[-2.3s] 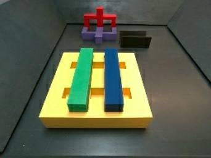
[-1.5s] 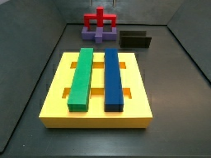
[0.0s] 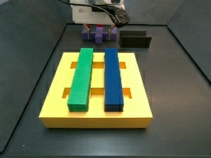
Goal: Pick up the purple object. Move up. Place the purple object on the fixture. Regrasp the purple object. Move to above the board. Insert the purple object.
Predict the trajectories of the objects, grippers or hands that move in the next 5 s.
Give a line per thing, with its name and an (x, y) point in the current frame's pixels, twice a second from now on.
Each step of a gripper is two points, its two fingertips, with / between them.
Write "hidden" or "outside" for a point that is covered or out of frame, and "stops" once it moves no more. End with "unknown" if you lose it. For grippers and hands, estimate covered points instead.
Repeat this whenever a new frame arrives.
purple three-pronged block: (99, 35) (99, 34) (98, 34) (98, 34) (98, 35) (101, 27) (108, 18) (120, 12) (128, 11) (136, 10) (137, 19)
robot gripper: (89, 39)/(109, 40) (92, 40)/(105, 41) (93, 40)/(102, 41) (93, 41)/(102, 41) (94, 42)/(103, 42) (96, 33)/(106, 33) (103, 23)/(114, 23) (115, 16)/(126, 16) (123, 12)/(135, 12) (132, 9)/(143, 8) (134, 18)/(145, 17)

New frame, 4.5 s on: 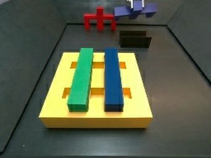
purple three-pronged block: (136, 10) (137, 19) (139, 29) (137, 33) stops
robot gripper: (132, 9)/(143, 8) (134, 18)/(145, 17) (135, 27)/(146, 27) (130, 31)/(149, 30) (128, 29)/(151, 29) (128, 29)/(151, 28) (128, 29)/(151, 29) (128, 29)/(150, 28) (127, 29)/(150, 28) (127, 31)/(149, 31) (128, 31)/(150, 31)

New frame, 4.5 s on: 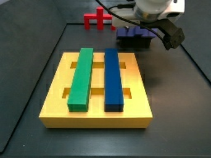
robot gripper: (127, 31)/(149, 31) (128, 31)/(150, 31) (130, 32)/(151, 31) (130, 32)/(151, 32) (130, 32)/(151, 32) (133, 33)/(148, 32) (135, 32)/(146, 32) (134, 32)/(145, 32) (134, 32)/(145, 32) (135, 32)/(146, 32) outside

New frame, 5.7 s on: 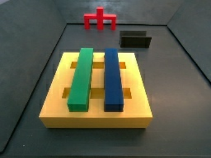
purple three-pronged block: hidden (138, 1) (121, 4) (94, 19) (89, 45) (88, 58) (94, 62) (95, 66) (95, 69) (94, 74) (94, 77)
robot gripper: outside outside outside outside (75, 41)/(99, 40) (75, 49)/(99, 48) (82, 54)/(105, 53) (84, 58)/(106, 58) (85, 63)/(106, 62) (84, 68)/(105, 67) (84, 70)/(104, 70)

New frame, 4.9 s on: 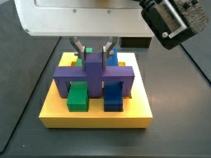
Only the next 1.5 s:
purple three-pronged block: (94, 76) (95, 78) (96, 80) (98, 81)
robot gripper: (84, 70)/(104, 70) (85, 72)/(106, 72) (87, 74)/(107, 74) (88, 76)/(108, 76)

